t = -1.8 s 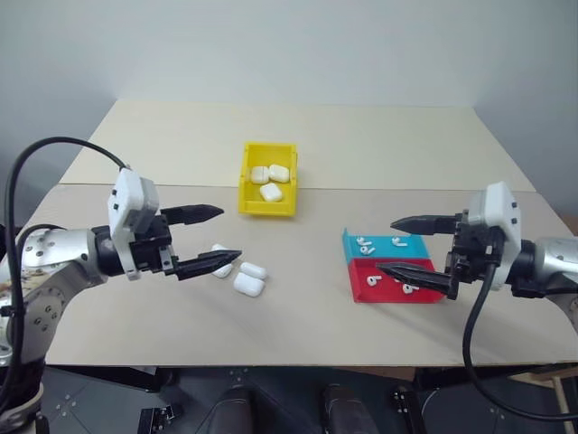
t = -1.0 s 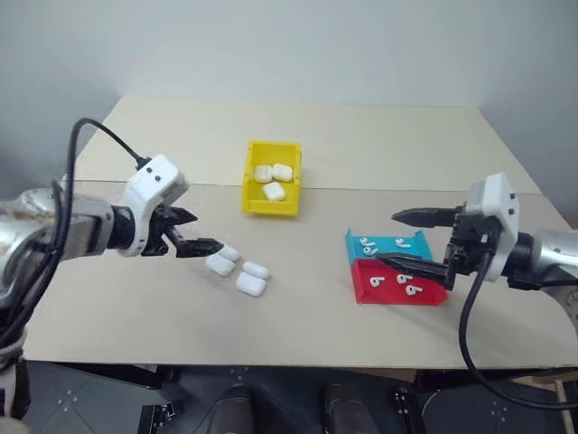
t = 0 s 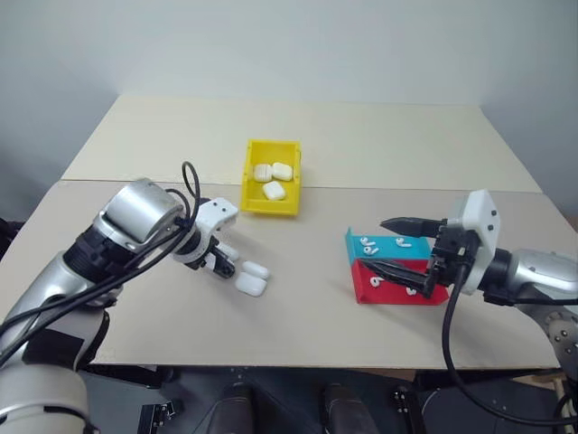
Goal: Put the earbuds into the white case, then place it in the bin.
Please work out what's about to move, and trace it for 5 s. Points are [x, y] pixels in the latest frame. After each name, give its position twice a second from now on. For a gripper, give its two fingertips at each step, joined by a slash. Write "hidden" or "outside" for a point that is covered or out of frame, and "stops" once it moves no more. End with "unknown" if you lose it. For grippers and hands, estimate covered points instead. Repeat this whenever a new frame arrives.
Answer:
white earbud case: [222, 259] [221, 259] [205, 188] [280, 189] [305, 219] [309, 228] [310, 230] [315, 225] [325, 215] [335, 204] [339, 201]
white earbud: [376, 281] [376, 281] [376, 281] [376, 281] [376, 281] [375, 278] [373, 276] [371, 259] [365, 218] [360, 177] [346, 172]
left gripper: [210, 253]/[234, 274] [211, 259]/[230, 269] [205, 189]/[227, 202] [287, 182]/[299, 213] [317, 205]/[322, 250] [322, 213]/[325, 261] [324, 214]/[327, 262] [329, 210]/[332, 257] [338, 201]/[341, 245] [347, 192]/[351, 234] [350, 190]/[355, 231]
right gripper: [379, 223]/[359, 260] [379, 222]/[359, 259] [385, 217]/[365, 254] [382, 234]/[376, 276] [380, 254]/[378, 292] [377, 263]/[377, 291] [374, 269]/[375, 288] [370, 256]/[369, 269] [364, 214]/[360, 226] [358, 173]/[351, 184] [344, 167]/[337, 178]

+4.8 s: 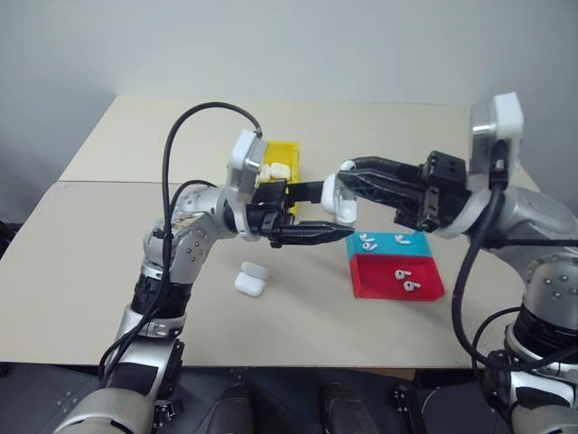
white earbud case: [340, 200] [339, 202] [338, 204] [337, 204] [330, 198] [324, 196] [322, 198] [319, 198] [321, 192] [333, 179] [335, 179]
white earbud: [347, 168] [346, 178] [344, 187] [345, 195] [337, 191] [330, 189] [327, 190] [324, 190] [327, 184] [338, 172] [340, 172]
white earbud: [400, 241] [400, 241] [400, 241] [400, 241] [398, 239] [396, 238] [396, 238] [395, 231] [386, 193] [370, 154] [347, 174]
left gripper: [350, 189]/[355, 230] [349, 191]/[354, 232] [348, 194]/[353, 235] [347, 194]/[352, 234] [339, 188]/[347, 229] [332, 185]/[341, 225] [329, 187]/[340, 226] [326, 187]/[338, 226] [329, 181]/[340, 220] [340, 169]/[351, 206] [342, 170]/[353, 207]
right gripper: [345, 164]/[337, 175] [343, 173]/[336, 184] [342, 182]/[335, 193] [351, 172]/[339, 203] [375, 182]/[366, 216] [390, 204]/[386, 232] [392, 225]/[393, 244] [392, 228]/[394, 237] [386, 189]/[383, 199] [370, 151]/[362, 162] [347, 170]/[340, 182]

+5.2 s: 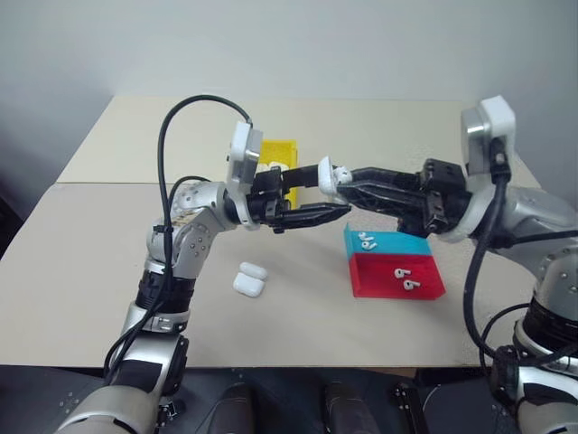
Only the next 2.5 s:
white earbud case: [334, 180] [334, 181] [352, 196] [358, 202] [307, 132] [277, 150]
white earbud: [340, 173] [340, 173] [358, 190] hidden hidden hidden
white earbud: [343, 180] [343, 188] [361, 203] hidden hidden hidden
left gripper: [341, 171]/[351, 208] [341, 172]/[352, 208] [357, 184]/[369, 219] [357, 189]/[369, 222] [294, 124]/[324, 143] [268, 148]/[288, 154]
right gripper: [344, 175]/[337, 188] [365, 177]/[359, 211] [346, 180]/[342, 197] [355, 188]/[352, 193] [383, 155]/[383, 158] [377, 184]/[377, 186]

